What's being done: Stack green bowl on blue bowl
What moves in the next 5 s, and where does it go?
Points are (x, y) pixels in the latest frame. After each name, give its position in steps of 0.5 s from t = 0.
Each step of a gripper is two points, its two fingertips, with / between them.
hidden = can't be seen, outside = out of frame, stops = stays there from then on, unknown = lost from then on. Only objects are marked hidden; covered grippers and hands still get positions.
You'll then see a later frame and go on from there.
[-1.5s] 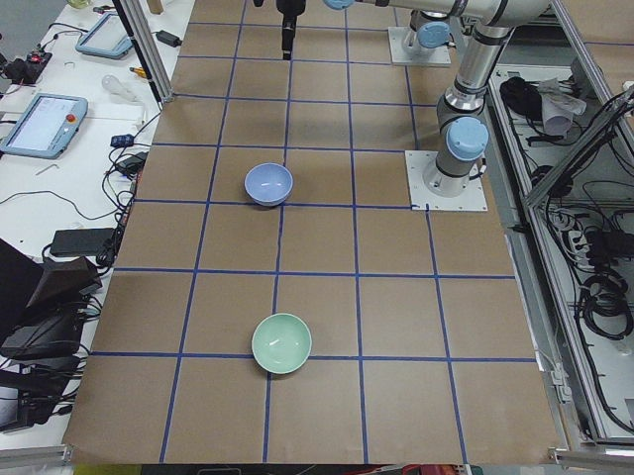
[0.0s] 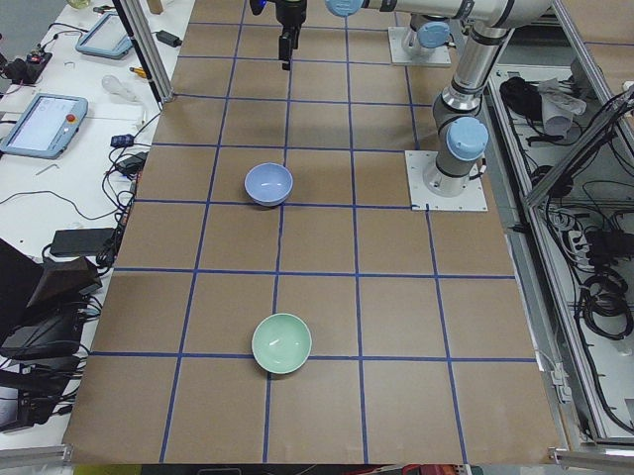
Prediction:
green bowl: (281, 343) (281, 343) (281, 343) (280, 343) (277, 343) (275, 343) (268, 324) (258, 293) (239, 216) (250, 198) (262, 181)
black robot gripper: (285, 69)/(290, 56) (281, 105)/(298, 84) (277, 198)/(306, 178) (281, 252)/(307, 237) (288, 293)/(305, 285) (294, 335)/(304, 333) (291, 325)/(298, 325) (284, 294)/(291, 294) (265, 217)/(271, 216) (274, 197)/(279, 197) (283, 180)/(288, 179)

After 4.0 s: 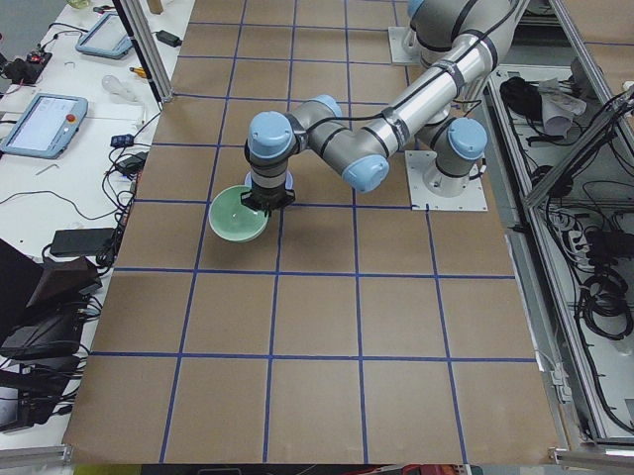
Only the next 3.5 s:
green bowl: (239, 214) (250, 197) (262, 181) (267, 179) stops
black robot gripper: (265, 215)/(270, 214) (274, 197)/(279, 196) (283, 179)/(288, 179) (276, 171)/(294, 168) (272, 154)/(296, 149) (278, 121)/(294, 114) (284, 88)/(293, 79) (288, 66)/(291, 56)

